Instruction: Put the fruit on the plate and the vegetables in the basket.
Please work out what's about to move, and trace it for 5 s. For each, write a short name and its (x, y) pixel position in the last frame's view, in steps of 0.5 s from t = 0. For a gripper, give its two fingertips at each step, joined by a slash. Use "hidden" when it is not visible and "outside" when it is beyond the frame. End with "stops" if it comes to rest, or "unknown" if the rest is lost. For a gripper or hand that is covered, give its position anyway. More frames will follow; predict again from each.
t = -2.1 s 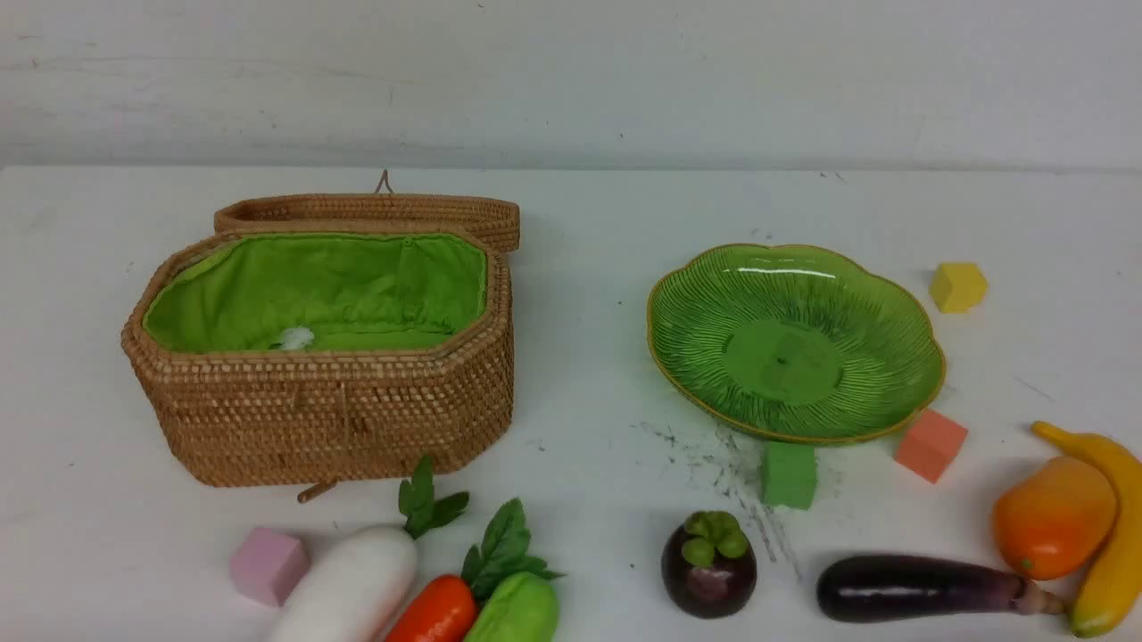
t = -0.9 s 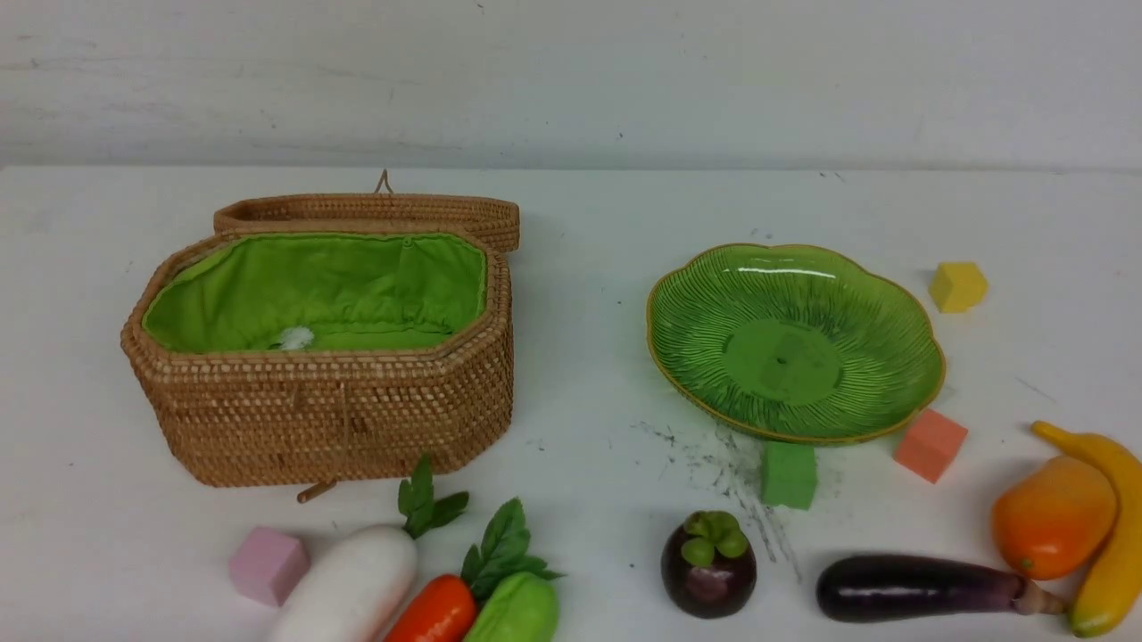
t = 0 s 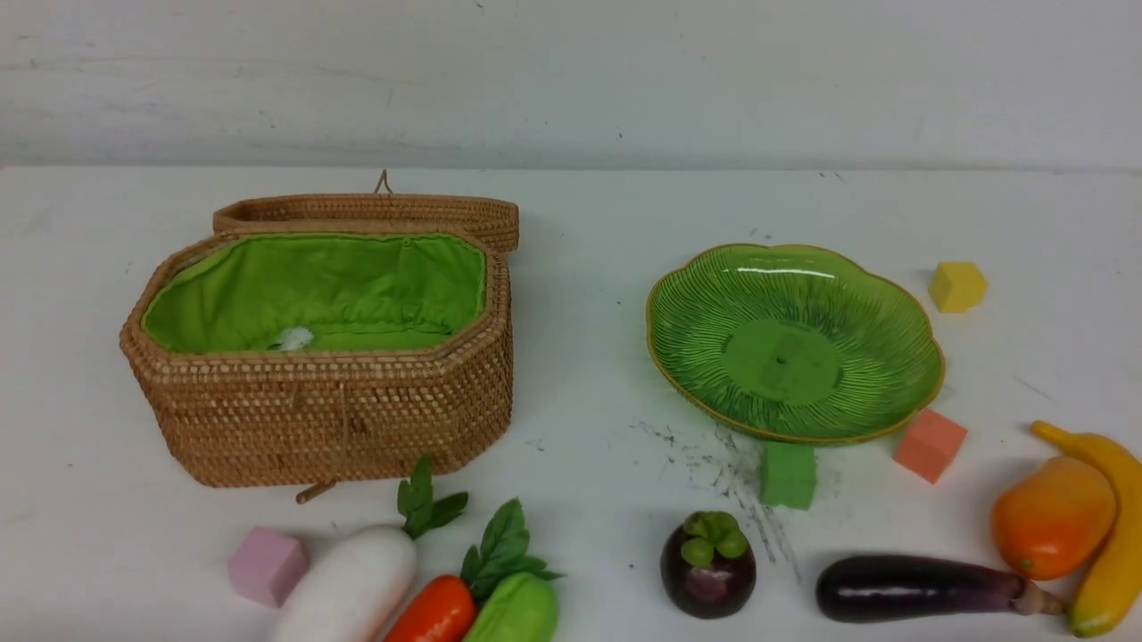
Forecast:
white radish: (348, 585) (348, 585) (348, 585) (348, 585) (348, 585) (348, 585) (342, 586) (335, 583) (314, 544) (305, 307) (310, 239)
robot's left gripper: outside outside outside (20, 349)/(71, 335) (264, 541)/(353, 575) (302, 557)/(383, 599) (321, 585)/(393, 620) (316, 569)/(389, 603) (293, 544)/(366, 593) (278, 194)/(349, 258) (307, 208)/(359, 265)

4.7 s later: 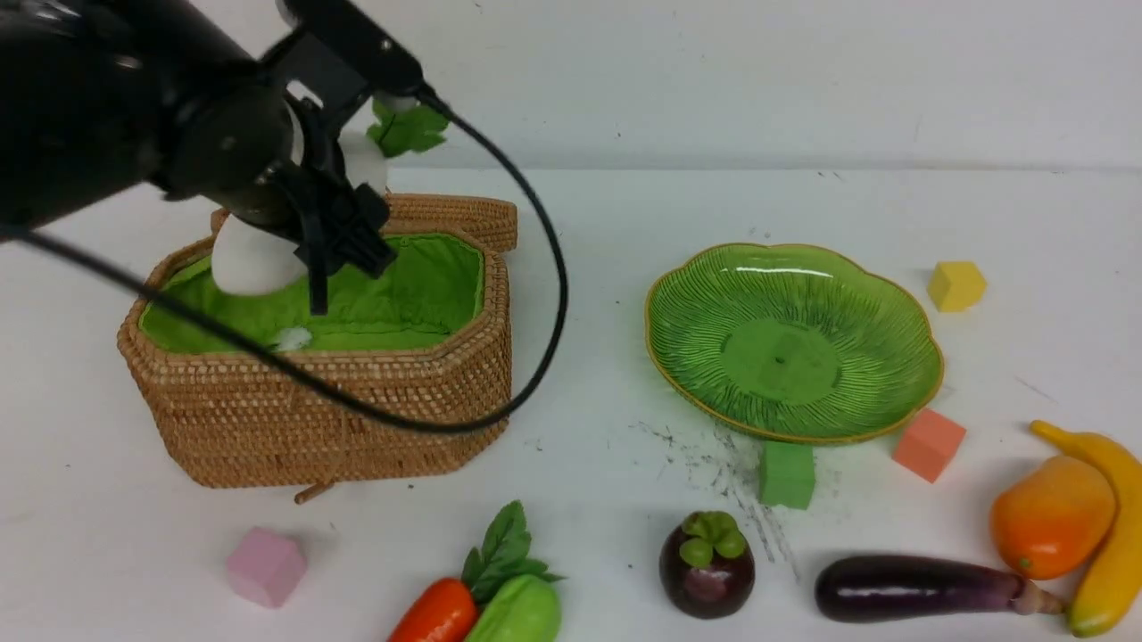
white radish: (303, 214) (314, 251) (335, 308) (357, 360) stops
orange carrot: (439, 613) (439, 613) (439, 613) (439, 613) (439, 613) (439, 613) (439, 613) (426, 577) (359, 394) (314, 247) (349, 274)
robot's left gripper: (285, 176)/(350, 234) (308, 216)/(361, 271) (291, 214)/(363, 271) (269, 505)/(355, 550) outside outside outside outside (356, 553)/(389, 585) (245, 225)/(264, 266) (294, 216)/(314, 288)

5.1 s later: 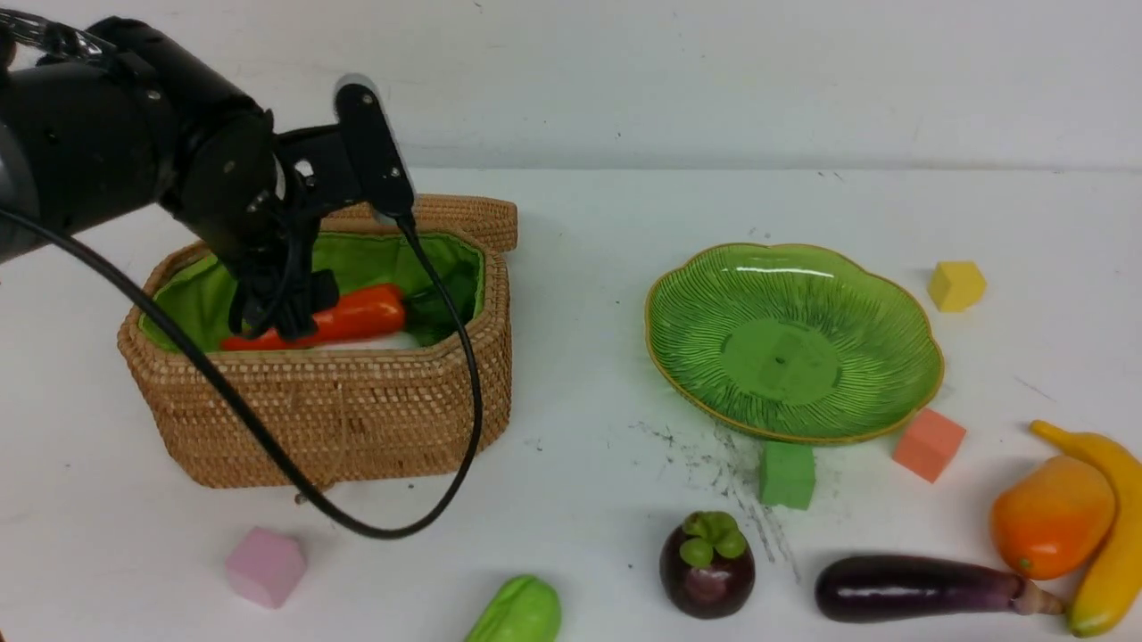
light green gourd: (507, 631) (507, 631) (507, 631) hidden (469, 565) (257, 228) (300, 244) (396, 339) stops
robot's left gripper: (281, 213)/(310, 301) (445, 294)/(511, 365) (452, 607)/(542, 638) outside (438, 576)/(496, 612) (172, 163)/(234, 210) (271, 225)/(329, 275) (205, 113)/(288, 160) (13, 324)/(13, 324) (124, 617)/(124, 617) (165, 396)/(165, 396)

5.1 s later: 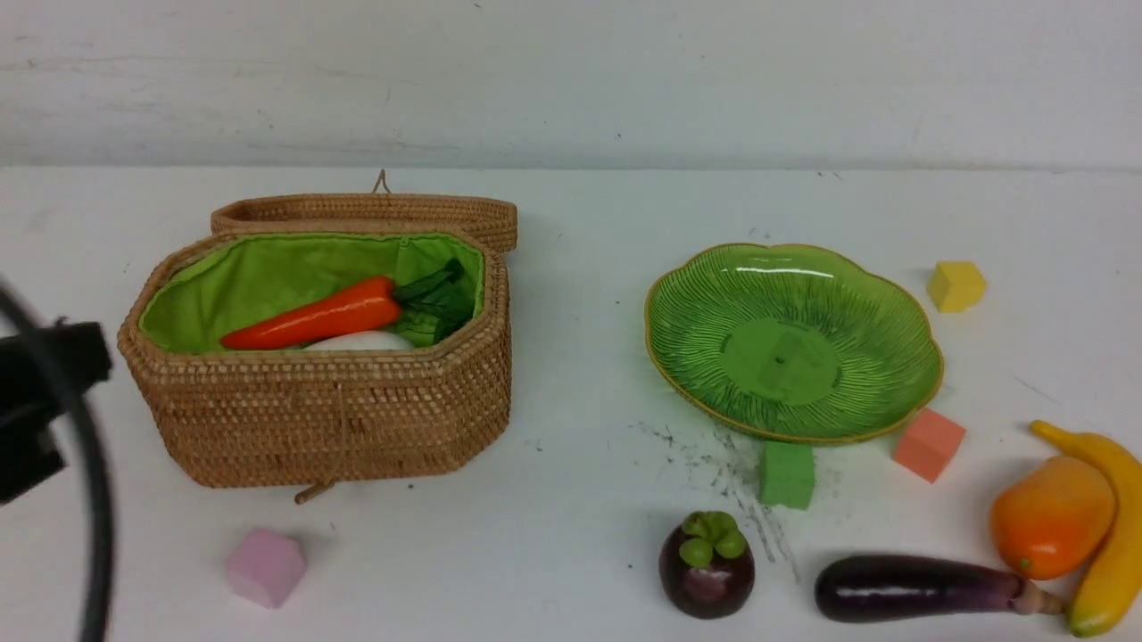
purple eggplant: (928, 589) (928, 589) (928, 589) (928, 589) (928, 589) (928, 589) (928, 589) (928, 589) (879, 546) (822, 496) (557, 254)
robot's left gripper: (90, 352)/(90, 352) outside outside outside stops
robot's right gripper: outside outside outside outside outside outside (1119, 416)/outside (939, 573)/(954, 529) (935, 630)/(929, 541) (874, 624)/(864, 571) (503, 242)/(523, 195)

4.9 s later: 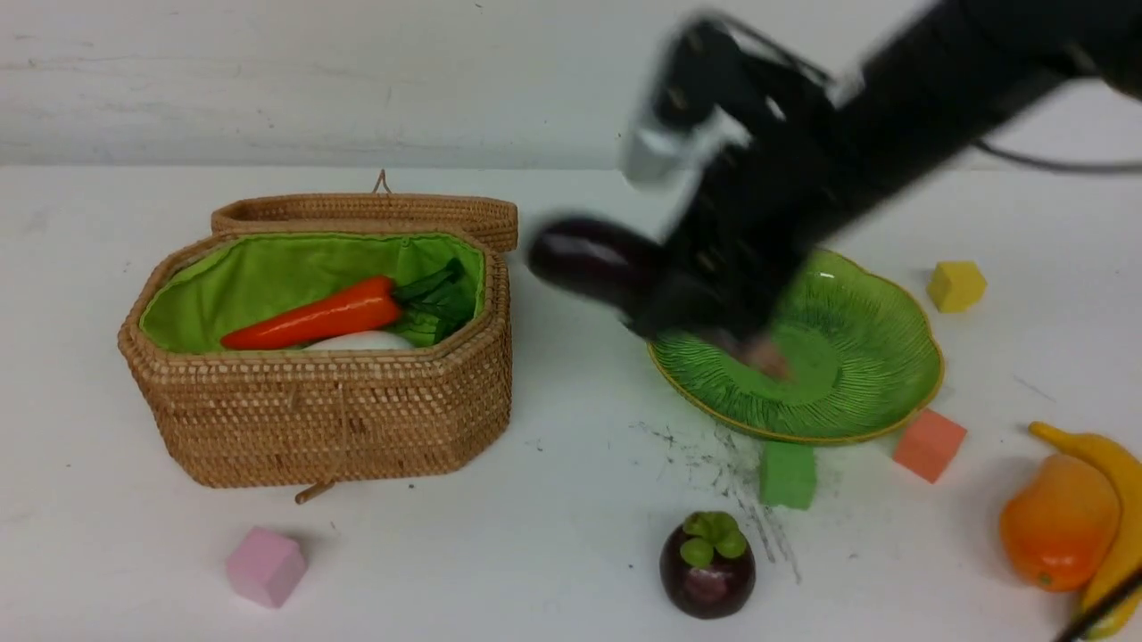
purple eggplant: (646, 287) (311, 162) (344, 280) (233, 325) (211, 333) stops
dark purple mangosteen: (708, 565) (708, 565) (708, 565) (708, 565) (708, 565) (726, 575) (750, 491) (775, 382) (789, 348) (792, 359) (787, 358)
robot's right gripper: (633, 329)/(643, 278) (308, 202)/(336, 161) (315, 263)/(358, 204) (506, 232)/(566, 171) (678, 528)/(757, 491) (668, 585)/(738, 557) (687, 340)/(759, 328) (750, 337)/(812, 343) (770, 304)/(847, 319) (1049, 230)/outside (1075, 438)/outside

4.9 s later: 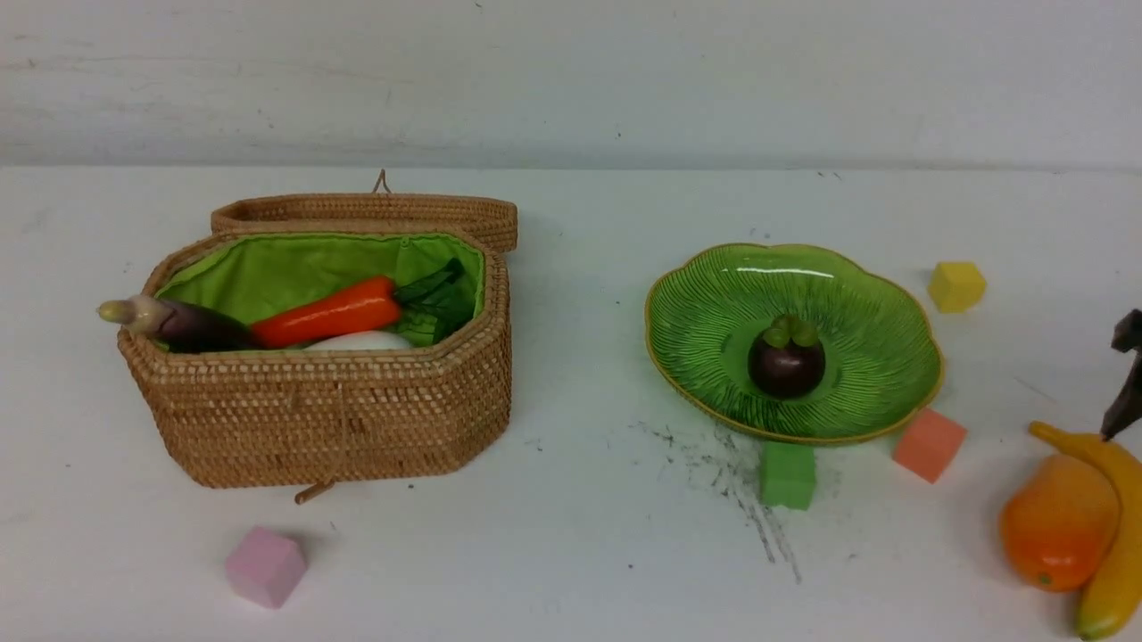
orange mango: (1060, 521) (1060, 521) (1039, 515) (1018, 509) (985, 505) (978, 513) (972, 521) (971, 523) (964, 524) (924, 468) (877, 398)
robot's right gripper: (1106, 423)/outside (1030, 475)/(1119, 521) (1016, 481)/(1098, 526) (985, 473)/(1058, 514) (1029, 488)/(1034, 490) (969, 440)/(1053, 495) (952, 510)/(1002, 458) (935, 474)/(1026, 483) (913, 541)/(994, 545) (863, 310)/(934, 316) (813, 314)/(875, 327)

